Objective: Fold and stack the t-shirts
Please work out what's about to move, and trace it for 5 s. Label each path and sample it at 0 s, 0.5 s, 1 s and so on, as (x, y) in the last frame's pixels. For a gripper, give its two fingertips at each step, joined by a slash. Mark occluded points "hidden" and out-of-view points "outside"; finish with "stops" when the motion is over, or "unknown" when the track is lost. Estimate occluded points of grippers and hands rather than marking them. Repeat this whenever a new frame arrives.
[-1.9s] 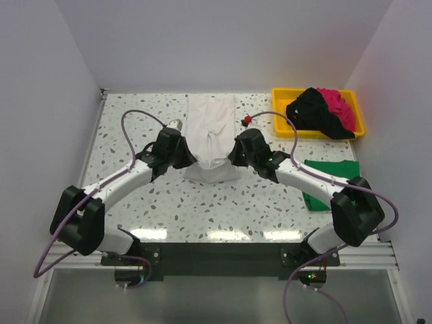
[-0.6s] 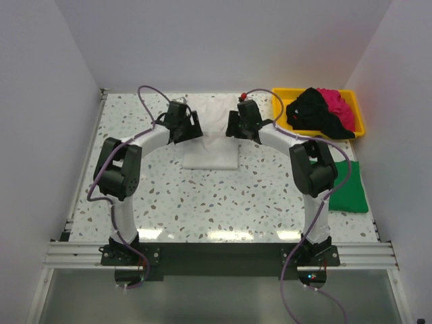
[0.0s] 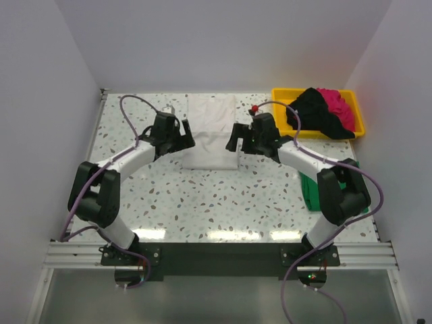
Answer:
white t-shirt: (211, 132) (211, 132) (211, 136) (210, 158) (210, 160) (210, 152) (208, 147) (206, 145) (206, 141) stops
robot's left gripper: (174, 148)/(194, 143) (175, 166)/(190, 162) (188, 164)/(188, 164) (187, 196)/(187, 196) (188, 191)/(188, 191) (187, 161)/(187, 161) (179, 146)/(179, 146) (180, 130)/(180, 130) (182, 125)/(186, 123) (177, 124)/(193, 114) (190, 122)/(205, 113)
robot's right gripper: (227, 147)/(246, 149) (228, 163)/(242, 166) (234, 169)/(235, 169) (244, 191)/(244, 191) (246, 184)/(246, 184) (242, 151)/(242, 151) (236, 141)/(236, 141) (234, 130)/(234, 130) (233, 122)/(237, 123) (229, 121)/(243, 125) (213, 126)/(227, 129)

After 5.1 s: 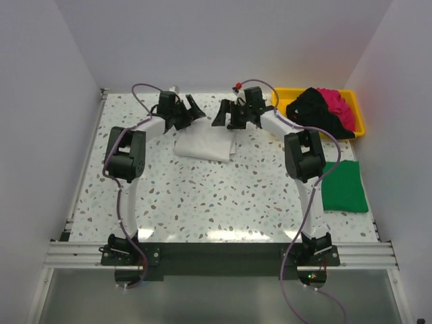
white t-shirt: (206, 140) (206, 136) (206, 137) (206, 138) (206, 139) (211, 144) (238, 157) (281, 176) (305, 176) (317, 179) (323, 182)
robot's left gripper: (190, 123)/(205, 115) (187, 118)/(202, 110) (178, 118)/(195, 110) (153, 134)/(172, 124) (142, 146)/(162, 135) (138, 150)/(158, 138) (136, 148)/(156, 136) (134, 149)/(155, 138) (133, 150)/(153, 138) stops
robot's right gripper: (213, 125)/(227, 127) (213, 125)/(228, 125) (222, 126)/(238, 125) (221, 137)/(239, 137) (216, 140)/(231, 140) (222, 139)/(222, 139) (254, 162)/(255, 162) (295, 165)/(296, 164) (316, 166)/(316, 166) (326, 165)/(326, 165) (338, 165)/(339, 165)

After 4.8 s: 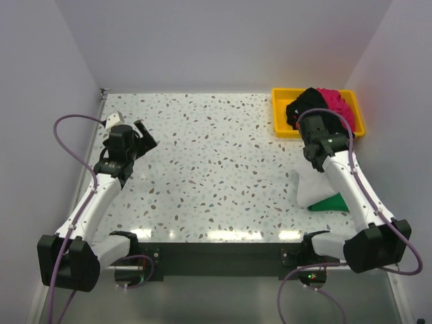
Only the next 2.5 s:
white t-shirt: (322, 181) (325, 183) (333, 184) stops
robot's left gripper: (131, 149)/(152, 138) (130, 150)/(150, 138) (129, 150)/(150, 138) (127, 150)/(148, 138) (133, 155)/(154, 143) (128, 158)/(149, 146)
robot's right gripper: (334, 165)/(334, 165) (342, 167)/(342, 167) (338, 177)/(359, 167) (333, 138)/(360, 144) (287, 140)/(304, 149) (283, 148)/(298, 155)

